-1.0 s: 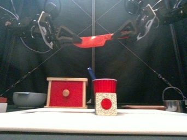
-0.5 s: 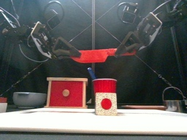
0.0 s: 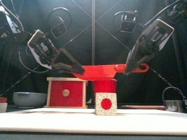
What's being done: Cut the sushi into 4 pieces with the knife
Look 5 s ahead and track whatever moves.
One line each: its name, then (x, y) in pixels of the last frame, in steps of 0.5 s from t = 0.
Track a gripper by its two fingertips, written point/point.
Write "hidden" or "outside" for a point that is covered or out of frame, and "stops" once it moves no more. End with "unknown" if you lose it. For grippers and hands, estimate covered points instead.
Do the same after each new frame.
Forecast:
red plastic knife: (108, 72) (109, 80) (111, 85) (111, 87) (110, 96) (110, 101) (111, 95) (112, 84) (113, 86) (113, 92) (116, 101)
left gripper: (84, 72)/(83, 71) (84, 79)/(83, 77) (86, 85)/(86, 84) (86, 87)/(86, 85) (86, 97)/(85, 95) (85, 102)/(85, 101) (87, 97)/(86, 95) (87, 86)/(86, 84) (87, 86)/(86, 84) (85, 93)/(85, 92) (88, 102)/(87, 100)
right gripper: (126, 74)/(124, 72) (128, 84)/(126, 83) (131, 88)/(129, 87) (132, 90)/(130, 89) (132, 99)/(129, 98) (130, 105)/(128, 103) (131, 97)/(129, 96) (134, 87)/(131, 86) (136, 90)/(133, 89) (136, 96)/(133, 94) (140, 106)/(137, 105)

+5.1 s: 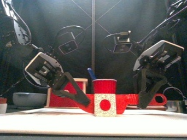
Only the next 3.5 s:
red plastic knife: (117, 103) (112, 99) (110, 83) (111, 84) (113, 94) (116, 101) (116, 100) (113, 95)
left gripper: (89, 104)/(88, 102) (85, 104)/(84, 102) (83, 86)/(82, 84) (83, 88)/(82, 86) (83, 99)/(82, 97) (83, 105)/(83, 103) (83, 103)/(83, 101) (82, 99)/(82, 97)
right gripper: (142, 109)/(138, 107) (135, 101)/(132, 100) (132, 86)/(130, 84) (135, 87)/(133, 86) (138, 97)/(135, 96) (143, 106)/(140, 105) (145, 105)/(141, 104) (140, 98)/(137, 97)

